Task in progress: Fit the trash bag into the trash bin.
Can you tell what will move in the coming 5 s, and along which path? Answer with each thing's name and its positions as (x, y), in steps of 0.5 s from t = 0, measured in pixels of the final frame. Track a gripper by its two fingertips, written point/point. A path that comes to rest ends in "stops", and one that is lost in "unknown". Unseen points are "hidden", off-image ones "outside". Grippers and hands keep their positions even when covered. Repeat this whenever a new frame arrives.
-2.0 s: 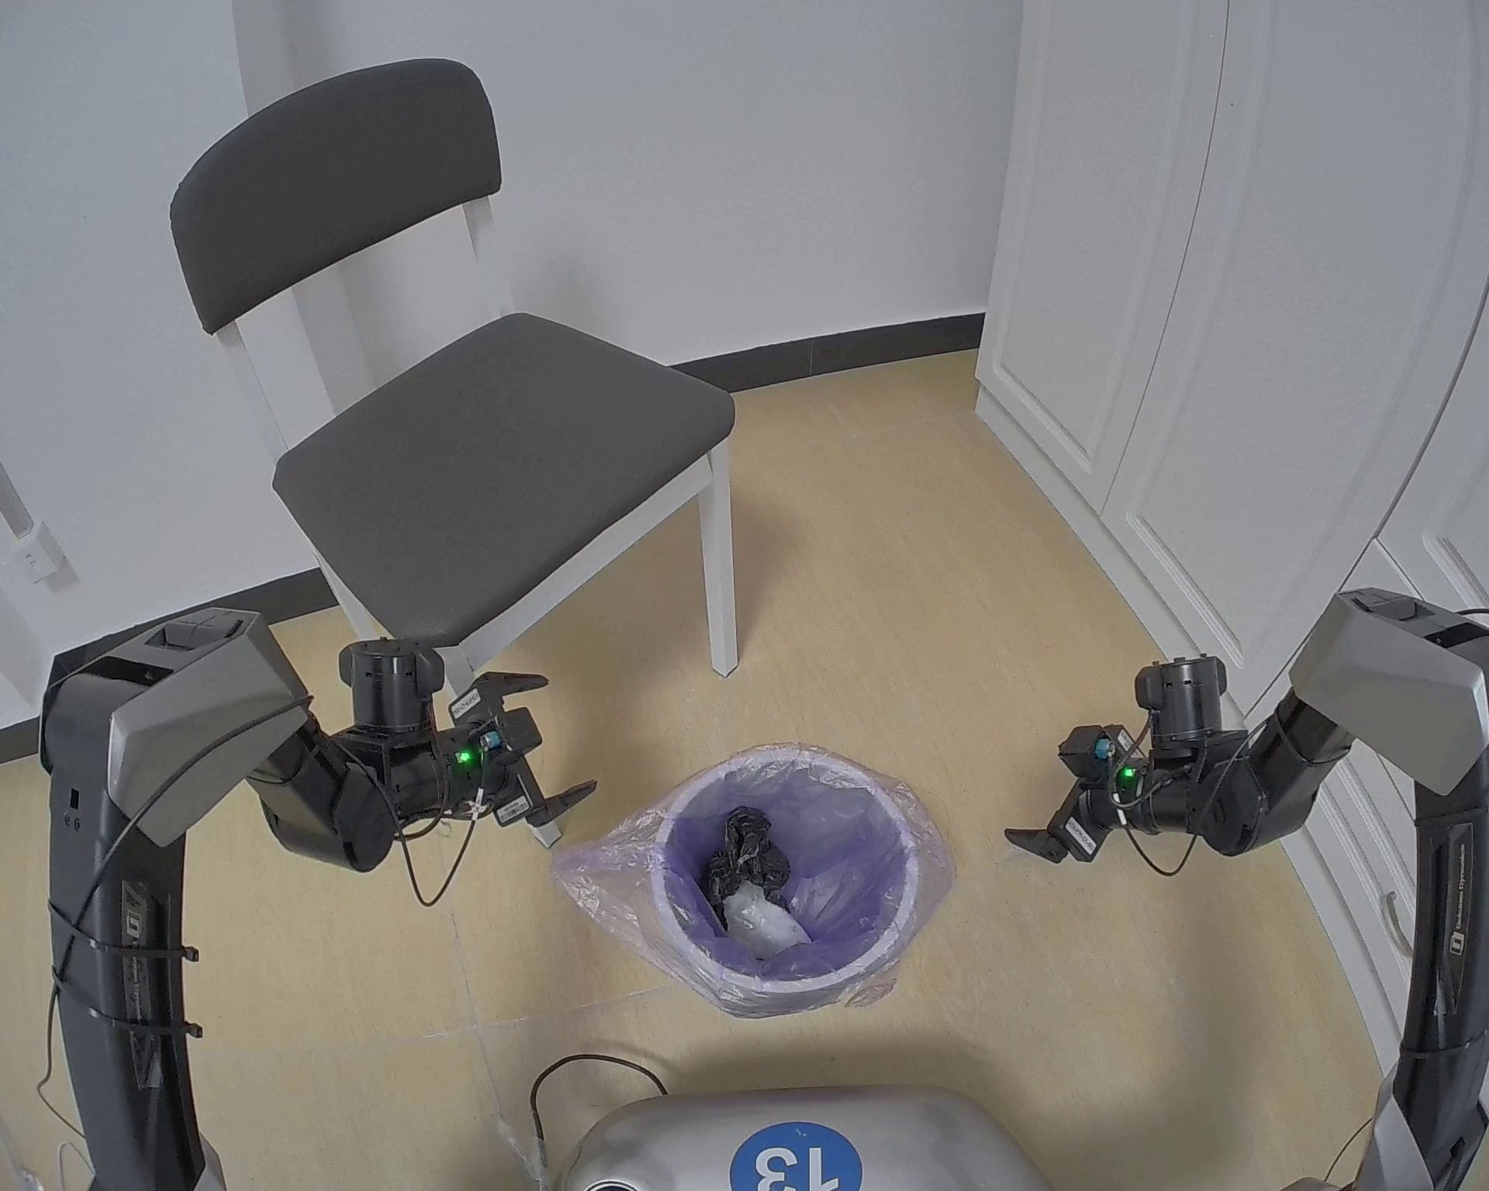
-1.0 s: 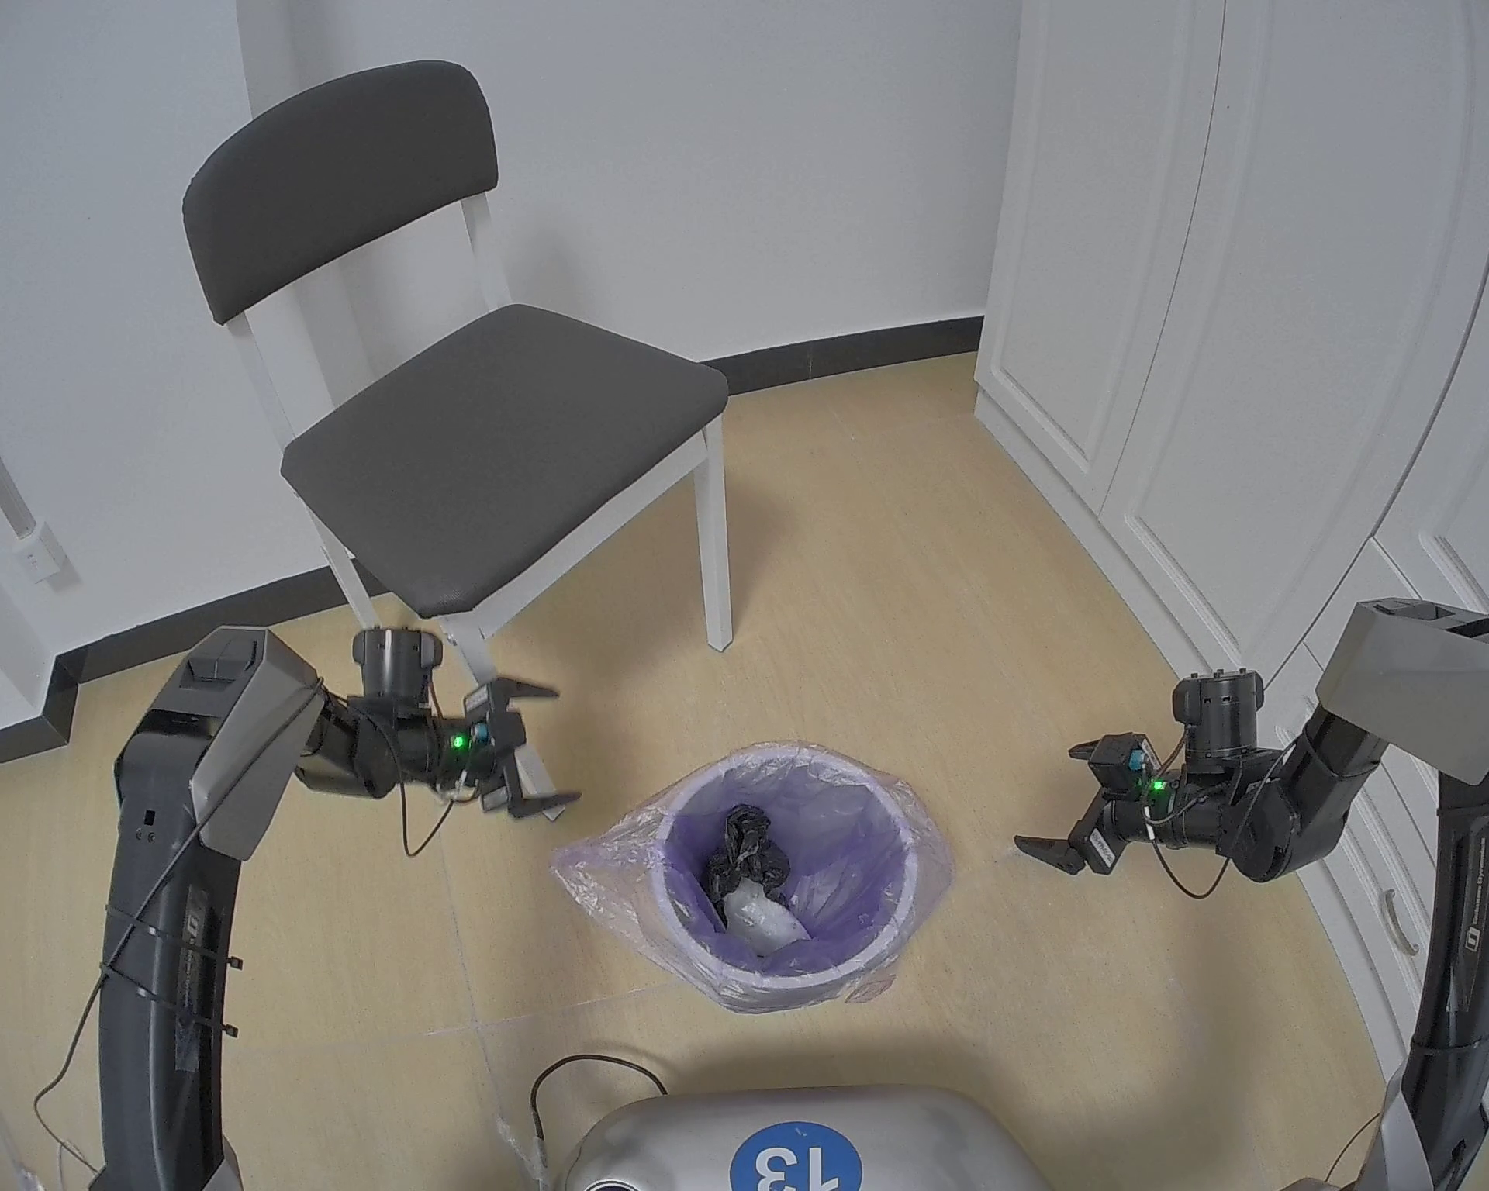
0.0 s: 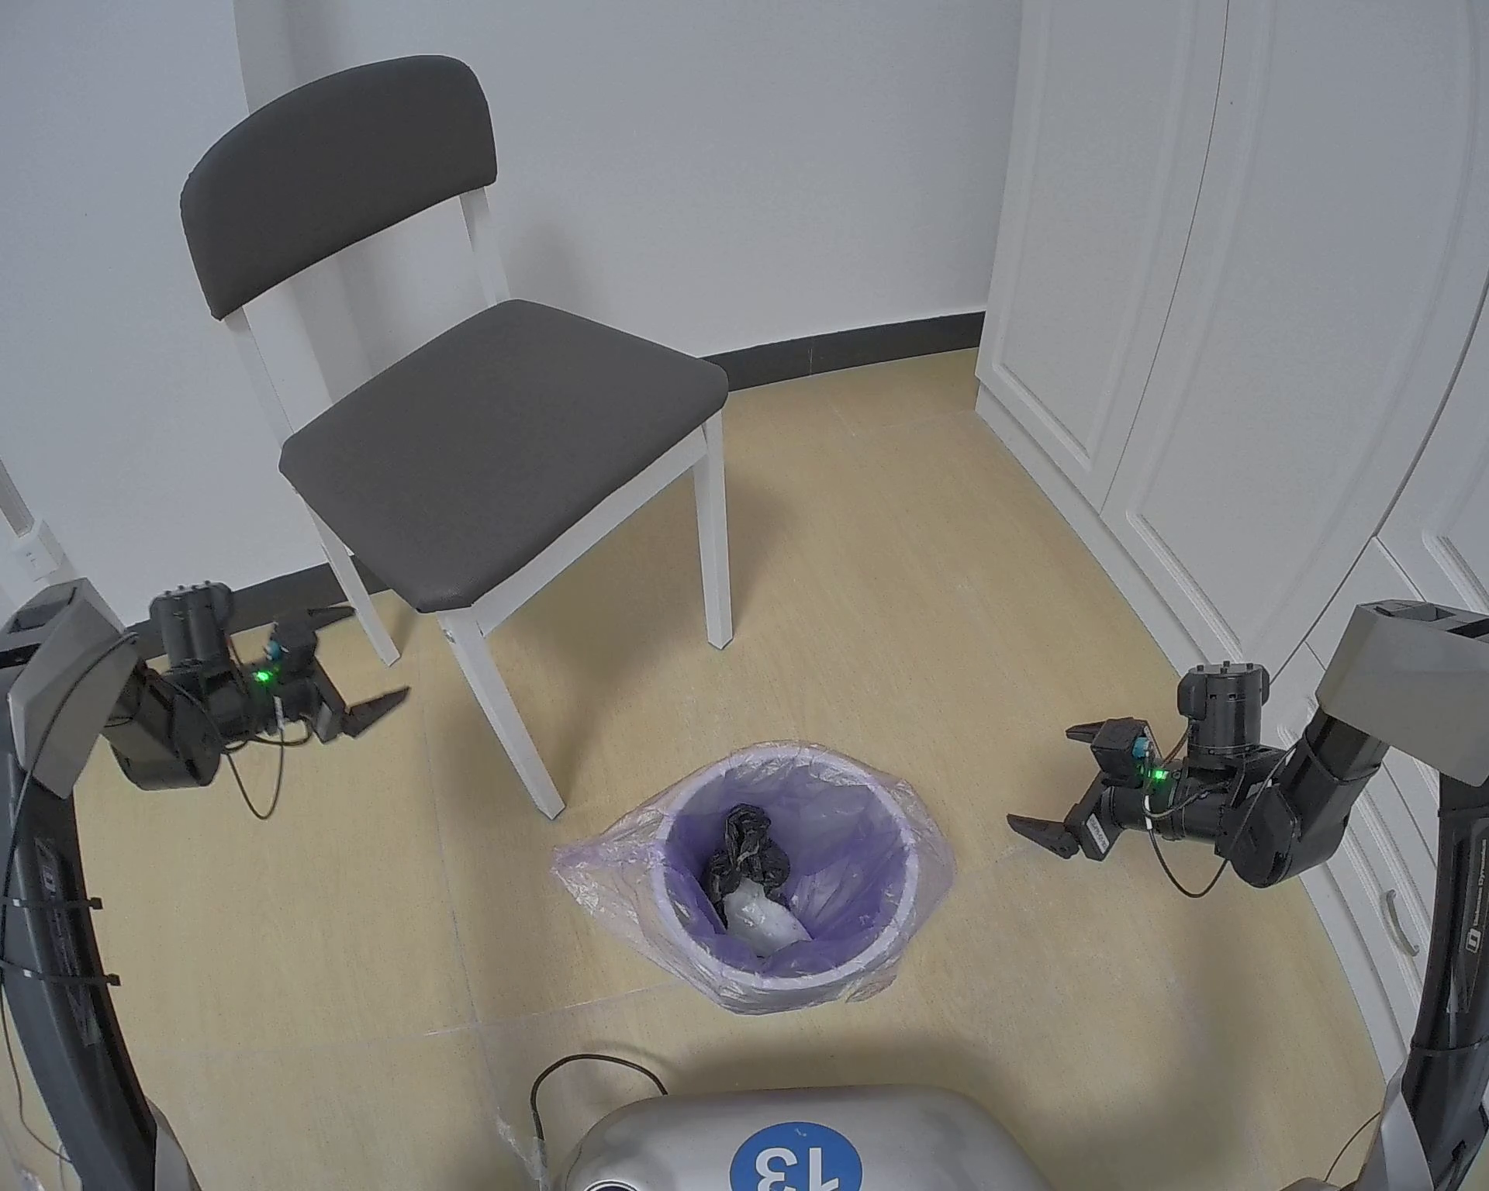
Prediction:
grey and white chair: (458, 395) (458, 395) (481, 379) (491, 372) stops
robot's left gripper: (347, 602)/(400, 679) (358, 558)/(418, 630) (440, 521)/(507, 586) (395, 582)/(460, 649) (459, 710)/(507, 784) (524, 671)/(562, 746) (559, 734)/(589, 808) (579, 772)/(603, 849) (553, 791)/(575, 869) (607, 821)/(623, 896) (610, 824)/(611, 828)
robot's right gripper: (1011, 812)/(1069, 733) (1018, 811)/(1078, 733) (1035, 806)/(1095, 731) (1040, 807)/(1101, 733) (1025, 822)/(1085, 746) (1012, 831)/(1070, 756) (1007, 847)/(1064, 774) stops

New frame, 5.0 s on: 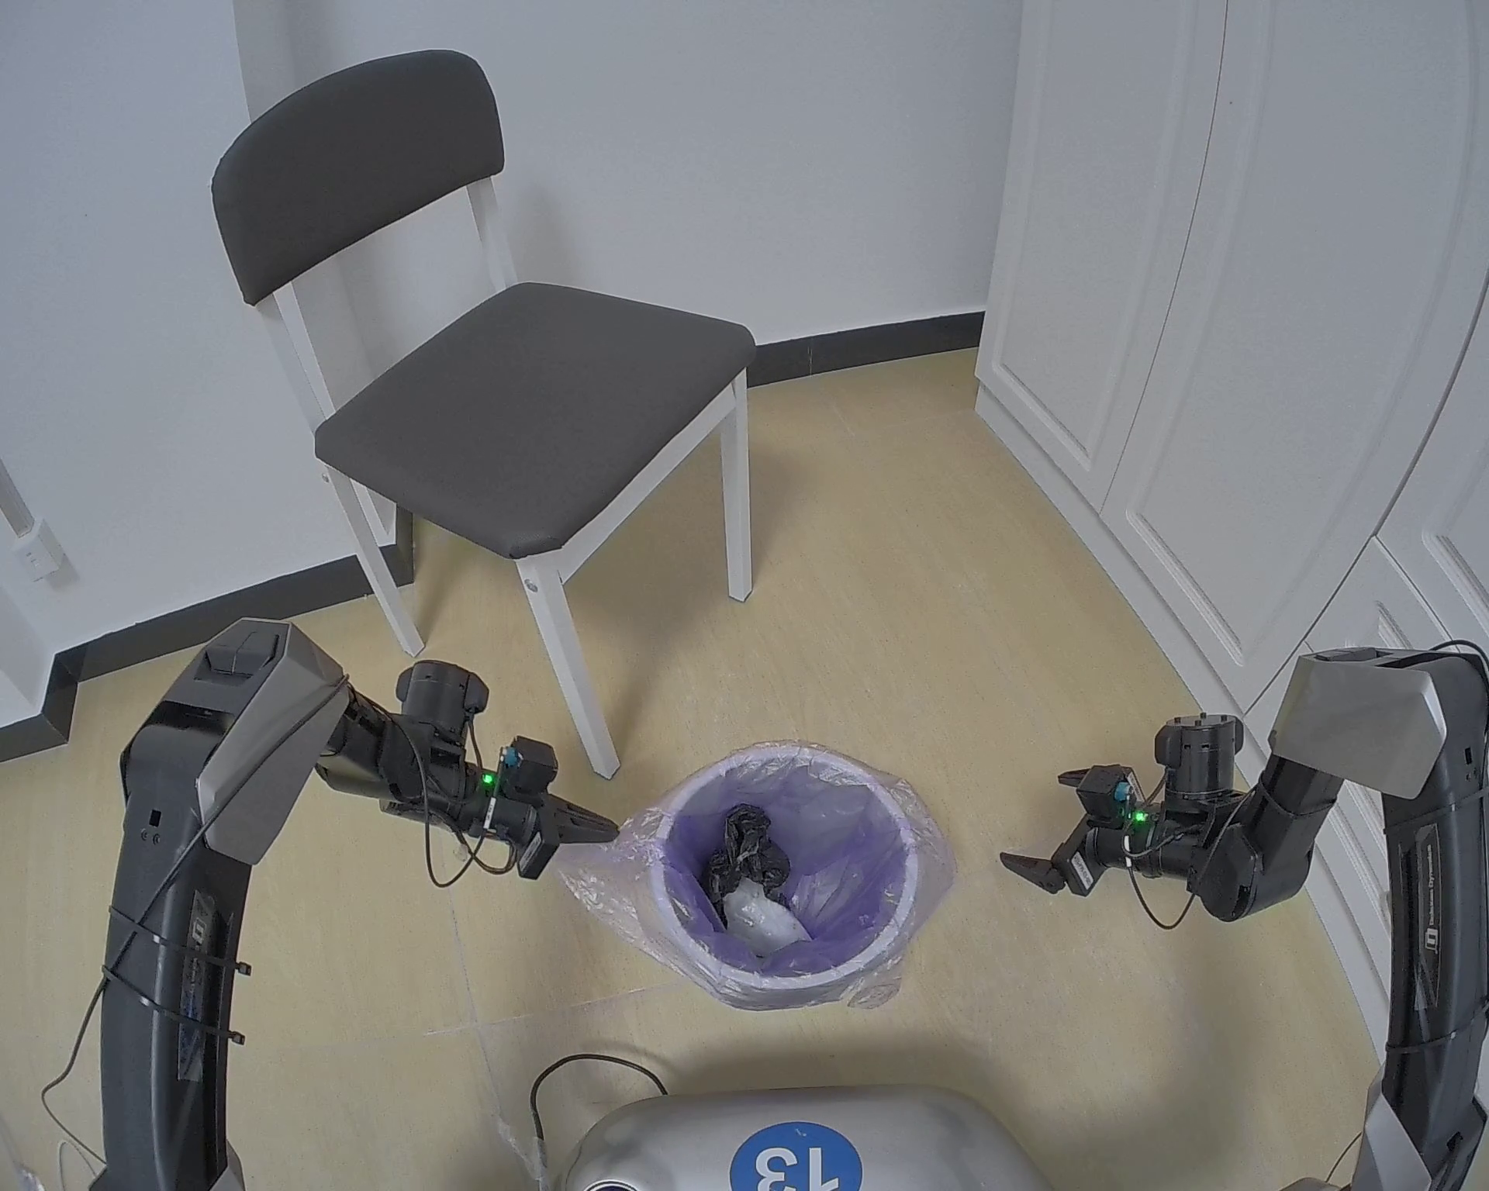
translucent purple trash bag: (768, 877) (768, 877) (768, 877) (768, 877) (768, 877) (764, 873) (747, 853) (766, 848) (782, 853) stops
robot's left gripper: (610, 824)/(611, 828) (600, 770)/(601, 774) (508, 754)/(509, 758) (417, 752)/(437, 799) (443, 743)/(483, 840) (410, 722)/(455, 822) (404, 701)/(452, 803) (429, 707)/(477, 810) (494, 729)/(533, 828) (554, 791)/(588, 883) (598, 843)/(627, 928)
robot's right gripper: (1003, 853)/(1059, 780) (1001, 853)/(1058, 781) (963, 812)/(1028, 741) (872, 796)/(947, 719) (925, 956)/(989, 869) (897, 958)/(959, 872) (876, 903)/(937, 825) (901, 872)/(963, 802) (928, 857)/(991, 789) (994, 798)/(1065, 729) (1039, 765)/(1112, 698)

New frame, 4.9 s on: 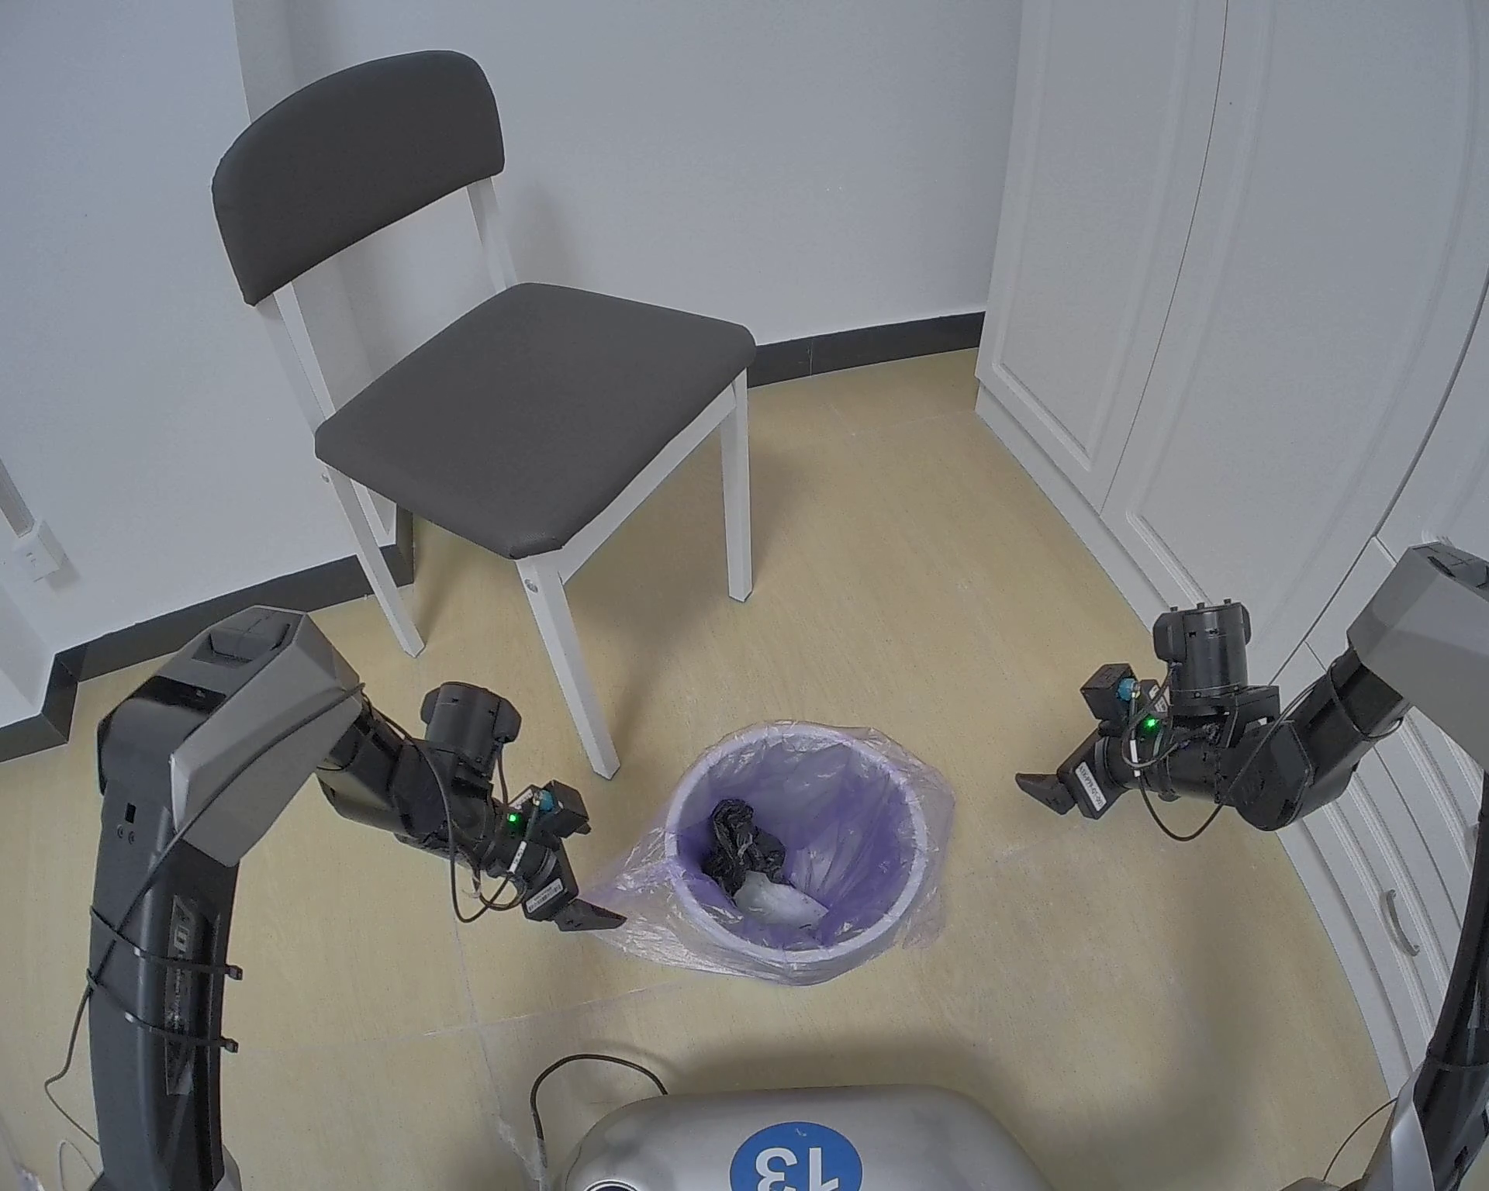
robot's left gripper: (594, 837)/(623, 923) (611, 869)/(617, 884) (621, 800)/(623, 805) (661, 792)/(662, 796) (679, 793)/(681, 796) (681, 826)/(683, 829) (669, 791)/(700, 828) (617, 769)/(666, 833) (555, 780)/(607, 850) (522, 775)/(577, 847) (519, 775)/(575, 848)
robot's right gripper: (1028, 772)/(1101, 704) (1062, 745)/(1134, 681) (1074, 744)/(1147, 680) (1074, 775)/(1149, 710) (1064, 793)/(1143, 735) (1038, 835)/(1116, 777) (1034, 842)/(1111, 784) (1011, 865)/(1079, 796) (958, 880)/(1009, 802) (941, 849)/(967, 802) (957, 803)/(959, 800)

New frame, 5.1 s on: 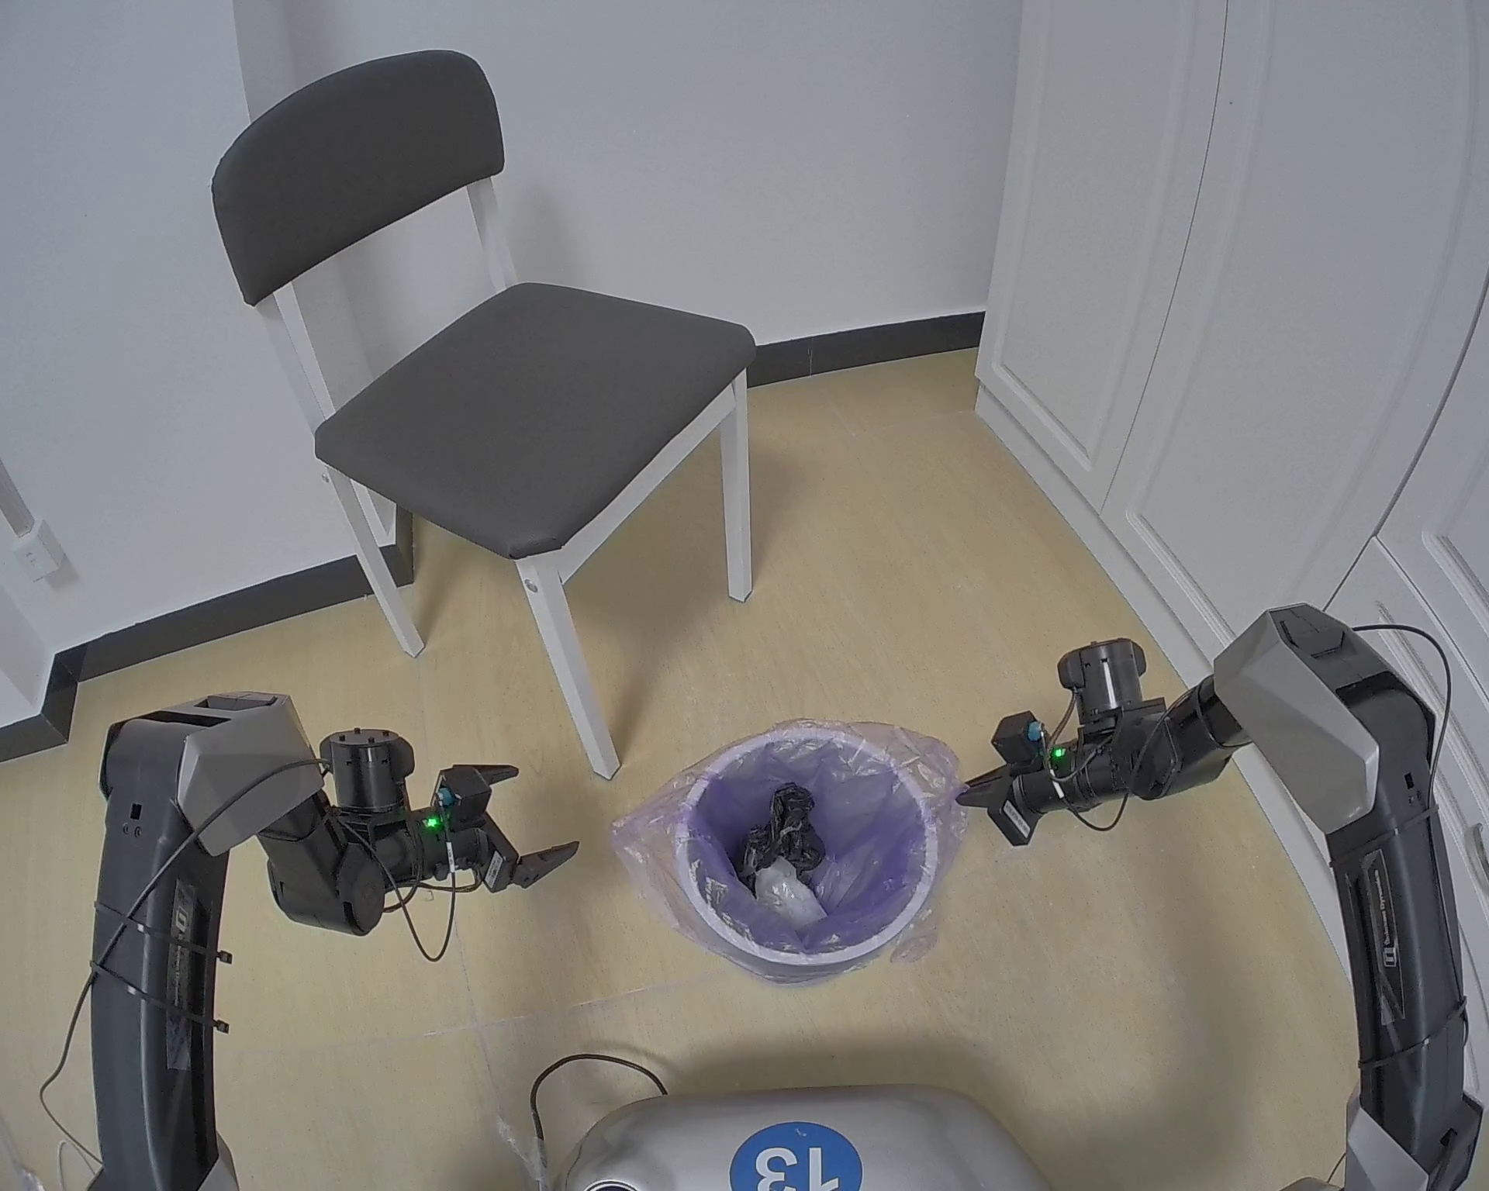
robot's left gripper: (519, 776)/(575, 848) (523, 774)/(581, 847) (535, 785)/(595, 858) (581, 801)/(641, 869) (614, 806)/(635, 834) (649, 761)/(651, 764) (661, 808)/(663, 811) (656, 815)/(658, 818) (646, 789)/(685, 856) (615, 767)/(657, 835) (550, 761)/(599, 829)
robot's right gripper: (954, 790)/(956, 787) (938, 795)/(939, 792) (937, 803)/(938, 800) (934, 801)/(935, 798) (930, 791)/(932, 788) (933, 785)/(935, 782) (931, 803)/(933, 800) (926, 819)/(930, 812) (905, 854)/(937, 789) (917, 846)/(950, 782) (962, 839)/(998, 775)

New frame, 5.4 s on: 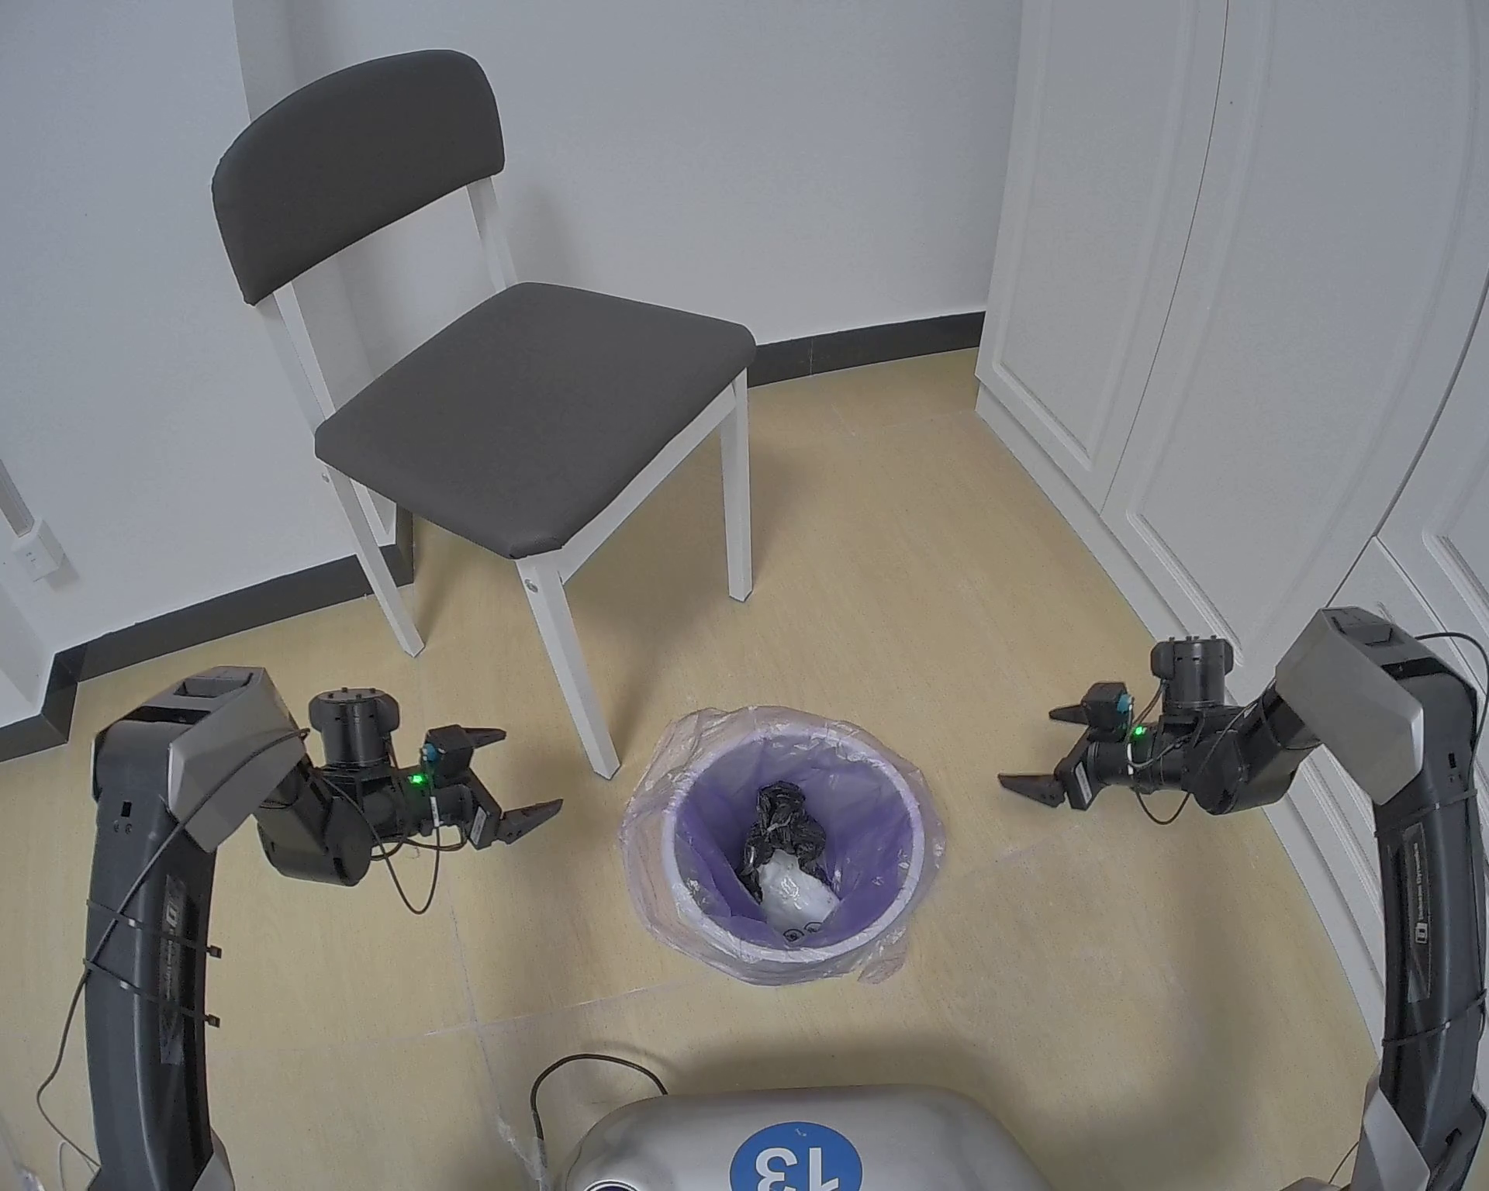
robot's left gripper: (497, 732)/(551, 799) (406, 585)/(475, 640) (292, 439)/(363, 493) (133, 462)/(181, 522) outside/(5, 678) outside outside outside/(19, 1090) (40, 968)/(139, 1022) (73, 996)/(173, 1044) (73, 996)/(174, 1045)
robot's right gripper: (1011, 757)/(1065, 700) (1091, 526)/(1173, 506) (1221, 273)/(1307, 296) (1443, 299)/outside outside outside outside outside (1483, 926)/outside (1433, 968)/outside (1414, 987)/(1487, 946)

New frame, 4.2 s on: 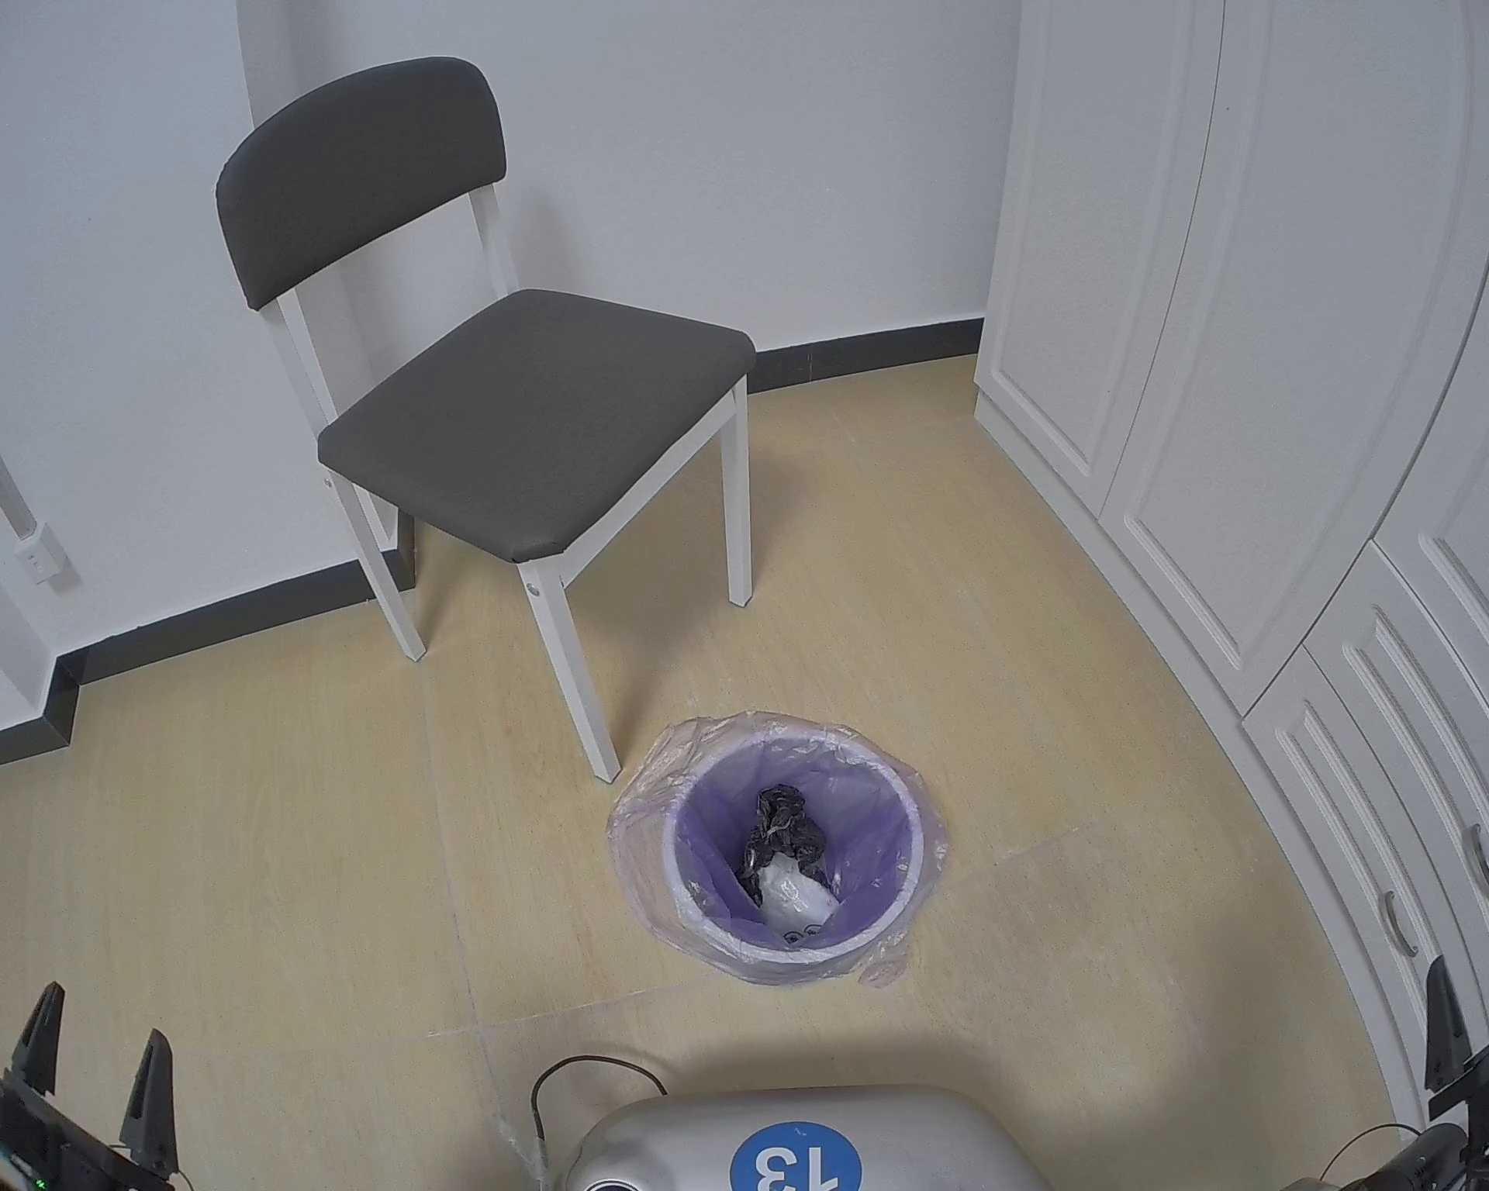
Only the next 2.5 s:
robot's right gripper: (1439, 962)/outside (1392, 1011)/(1474, 953) (1416, 986)/outside stops

